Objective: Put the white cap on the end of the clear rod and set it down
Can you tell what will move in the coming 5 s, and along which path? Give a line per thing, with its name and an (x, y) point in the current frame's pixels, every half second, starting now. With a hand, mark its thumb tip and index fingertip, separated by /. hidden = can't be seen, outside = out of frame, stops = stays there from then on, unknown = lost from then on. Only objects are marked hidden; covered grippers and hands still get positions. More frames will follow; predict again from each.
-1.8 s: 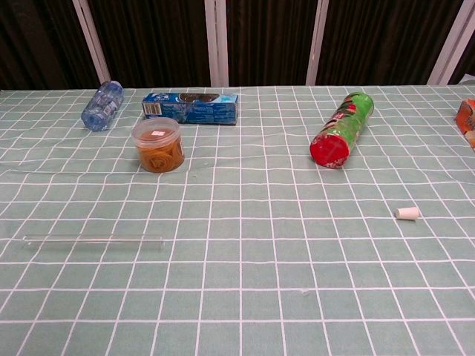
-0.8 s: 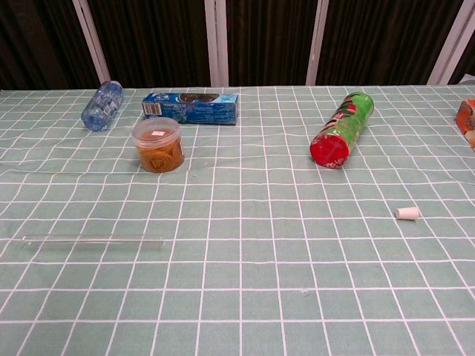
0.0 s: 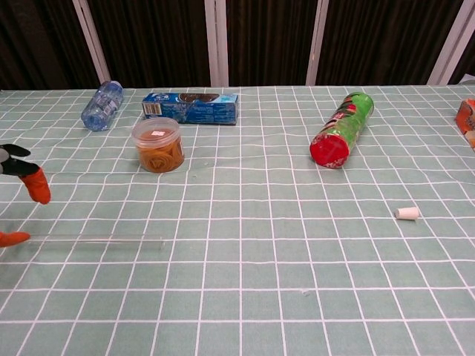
clear glass tube: (94, 242) (94, 242) (94, 242) (94, 242) (97, 238) (109, 208) (120, 180) (135, 154) (158, 116) (169, 93) (163, 95)
left robot hand: (29, 237)/(45, 202) (71, 245)/(79, 219) (84, 251)/(92, 230) (90, 250)/(95, 234) (94, 246)/(99, 232) (104, 216)/(109, 202) (115, 188)/(120, 174) (132, 162)/(136, 149) (154, 124)/(157, 111) (161, 102)/(165, 89) (156, 103)/(160, 90)
right robot hand: outside outside outside outside outside outside outside outside outside (452, 199)/(433, 164) (431, 216)/(418, 190)

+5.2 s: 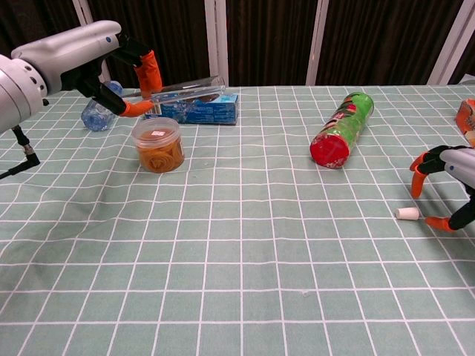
clear glass tube: (160, 96) (158, 97) (157, 97) (154, 99) (157, 102) (183, 99) (216, 100) (218, 102) (212, 105) (216, 107) (224, 109)
white cap: (407, 214) (407, 214) (407, 214) (408, 214) (409, 207) (412, 122) (388, 53) (352, 44) (325, 51) (306, 56) (299, 60)
left robot hand: (153, 104)/(157, 90) (151, 105)/(154, 91) (149, 104)/(153, 91) (146, 106)/(151, 93) (148, 109)/(153, 96) (176, 109)/(179, 96) (212, 110)/(210, 100) (216, 111)/(214, 101) (210, 113)/(208, 103) (214, 114)/(211, 105) (222, 117)/(220, 107)
right robot hand: (426, 220)/(416, 197) (414, 223)/(407, 203) (414, 223)/(410, 206) (412, 223)/(410, 208) (413, 216)/(413, 200) (414, 132)/(416, 114) (392, 64)/(391, 43) (358, 55)/(354, 34) (331, 60)/(327, 40) (312, 65)/(308, 46) (305, 69)/(301, 51)

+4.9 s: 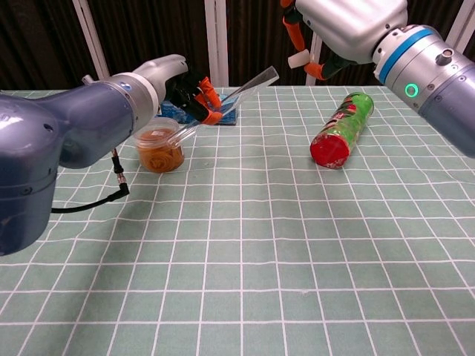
clear glass tube: (223, 108) (229, 113) (226, 111) (230, 111) (232, 110) (234, 110) (236, 112) (240, 111) (244, 108) stops
white cap: (299, 59) (298, 65) (300, 65) (299, 68) (299, 70) (299, 71) (301, 72) (305, 71) (309, 67) stops
left robot hand: (221, 116)/(218, 106) (228, 120)/(225, 111) (226, 118)/(223, 109) (228, 117)/(225, 109) (230, 117)/(227, 109) (233, 118)/(229, 109) (236, 119)/(233, 110) (241, 118)/(237, 110) (245, 115)/(241, 107) stops
right robot hand: (305, 68)/(301, 50) (304, 73)/(301, 55) (306, 73)/(303, 56) (305, 76)/(302, 58) (304, 78)/(301, 61) (304, 80)/(300, 62) (305, 80)/(300, 63) (308, 79)/(303, 63) (309, 77)/(305, 61) stops

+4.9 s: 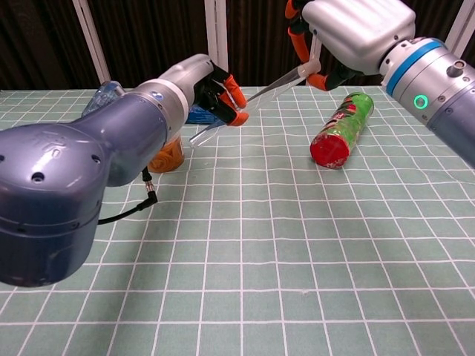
clear glass tube: (247, 108) (249, 108) (251, 108) (252, 107) (251, 102) (244, 104) (239, 116) (238, 138) (228, 166) (215, 189) (209, 200)
white cap: (310, 67) (310, 66) (311, 67) (312, 67) (313, 67) (309, 86) (305, 113) (304, 139) (293, 173) (279, 198) (273, 205)
left robot hand: (248, 116)/(243, 107) (250, 116)/(245, 108) (253, 116)/(247, 108) (255, 114)/(249, 106) (254, 109)/(249, 101) (246, 109)/(242, 100) (239, 120)/(236, 109) (234, 143)/(233, 131) (226, 172)/(225, 160) (216, 194)/(216, 182) (208, 206)/(209, 189)
right robot hand: (308, 78)/(306, 62) (309, 76)/(307, 59) (311, 77)/(307, 61) (310, 78)/(301, 58) (308, 81)/(288, 46) (318, 80)/(292, 37) (330, 73)/(306, 28) (344, 56)/(322, 8) (354, 39)/(332, 0) (359, 37)/(338, 0) (359, 41)/(338, 0)

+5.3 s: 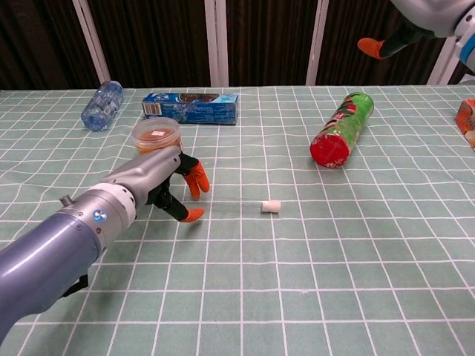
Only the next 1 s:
left robot hand: (203, 211)/(206, 191) (200, 188)/(202, 163) (148, 84)/(142, 34)

